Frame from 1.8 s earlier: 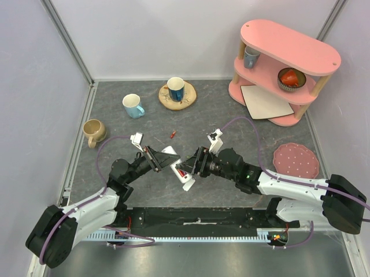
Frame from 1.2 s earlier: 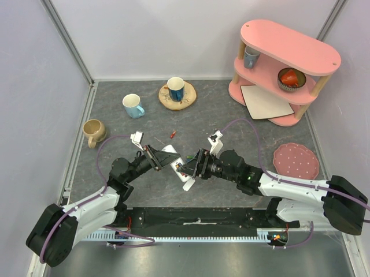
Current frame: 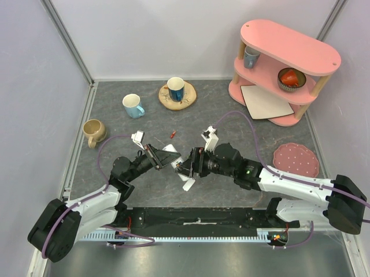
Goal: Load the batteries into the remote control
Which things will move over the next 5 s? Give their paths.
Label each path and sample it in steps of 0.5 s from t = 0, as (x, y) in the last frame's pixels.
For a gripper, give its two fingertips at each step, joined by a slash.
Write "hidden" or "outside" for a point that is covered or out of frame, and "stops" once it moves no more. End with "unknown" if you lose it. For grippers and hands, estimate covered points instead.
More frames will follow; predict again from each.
white remote control: (177, 163) (178, 162) (177, 162) (177, 162) (178, 161) (179, 160) (180, 159) (180, 160) (181, 161) (175, 165) (168, 170)
blue battery: hidden (183, 167) (183, 167) (183, 167) (183, 167) (184, 166) (185, 165) hidden hidden (180, 171) (174, 176)
robot's left gripper: (180, 154)/(180, 153) (180, 153)/(180, 153) (179, 153)/(180, 153) (179, 153)/(179, 153) (180, 152)/(180, 152) (181, 149)/(181, 149) (182, 151)/(182, 151) (183, 153)/(183, 152) (183, 153)/(183, 152) (177, 153)/(178, 153) (170, 162)/(170, 162)
robot's right gripper: (175, 170)/(186, 168) (181, 159)/(191, 160) (180, 159)/(189, 161) (180, 160)/(189, 162) (180, 160)/(188, 162) (181, 159)/(188, 162) (181, 161)/(189, 163) (179, 169)/(185, 168) (178, 168)/(186, 166) (200, 160)/(212, 156) (190, 183)/(204, 175)

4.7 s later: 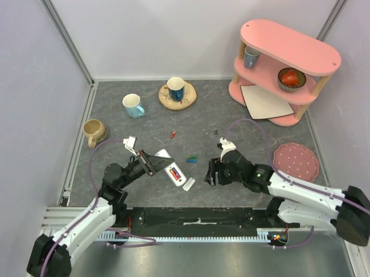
white battery cover: (189, 184) (189, 184) hidden hidden hidden (208, 163) (209, 161) (211, 163) (214, 164) (220, 159) (221, 158)
blue battery: (176, 173) (172, 178) (172, 178) (172, 179) (172, 179) (173, 179) (174, 177) stops
robot's right gripper: (204, 179)/(217, 176) (187, 184)/(200, 174) (186, 186)/(199, 175) (183, 187)/(195, 176) (186, 184)/(196, 176) (205, 165)/(217, 163) (210, 156)/(228, 157) (210, 161)/(225, 153) (214, 165)/(226, 156) (215, 158)/(227, 151) (213, 156)/(221, 152)

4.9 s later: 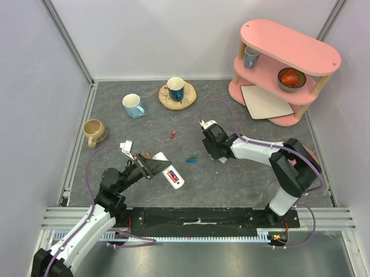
white remote control: (169, 170) (169, 170) (169, 170) (169, 170) (170, 169) (171, 169) (174, 168) (176, 166) stops
white battery cover: (221, 158) hidden hidden hidden hidden hidden (211, 164) (196, 168) (184, 171) stops
robot's left gripper: (170, 162)/(171, 161) (170, 161)/(170, 161) (170, 161)/(170, 161) (170, 161)/(170, 161) (170, 161)/(171, 161) (172, 161)/(172, 160) (175, 160)/(176, 159) (179, 157)/(179, 157) stops
robot's right gripper: (213, 156)/(221, 152) (211, 161)/(224, 156) (215, 164)/(224, 161) (214, 165)/(222, 163) (215, 167)/(221, 164) (218, 167)/(222, 166) (216, 170)/(220, 168) (193, 175)/(197, 171) (188, 176)/(191, 172) (189, 177)/(192, 173) (186, 174)/(190, 171)

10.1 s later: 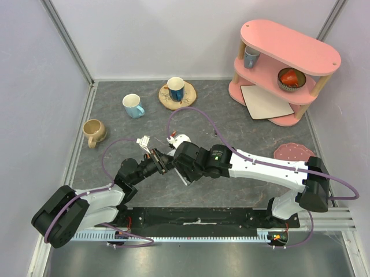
robot's left gripper: (183, 160)/(184, 159) (183, 160)/(184, 159) (184, 160)/(184, 159) (187, 164)/(187, 163) (187, 163)/(187, 163) (186, 162)/(186, 162) (186, 162)/(186, 162) (186, 162)/(186, 162) (186, 163)/(186, 162) (186, 161)/(186, 160) (167, 149)/(174, 145)
robot's right gripper: (185, 177)/(195, 169) (180, 178)/(194, 167) (182, 165)/(197, 155) (189, 175)/(200, 167) (188, 179)/(196, 172) (186, 179)/(193, 173) (185, 178)/(191, 173) (184, 177)/(188, 174) (183, 178)/(185, 177) (186, 179)/(187, 178) (219, 149)/(223, 148)

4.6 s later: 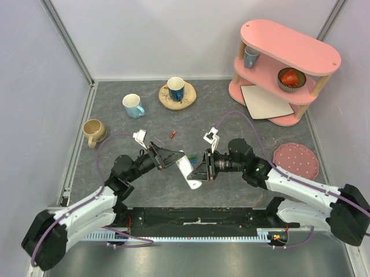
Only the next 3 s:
white remote control: (188, 170) hidden (246, 143) (245, 144) stops
robot's left gripper: (182, 155)/(184, 153) (166, 156)/(174, 151) (164, 164)/(172, 160) (163, 167)/(171, 163) (164, 168)/(172, 164) (161, 171)/(172, 165) (150, 166)/(166, 160)
robot's right gripper: (188, 177)/(190, 176) (237, 146)/(242, 145) (247, 146)/(251, 144) (247, 148)/(251, 146) (241, 150)/(249, 146) (227, 136)/(246, 134) (233, 152)/(251, 151)

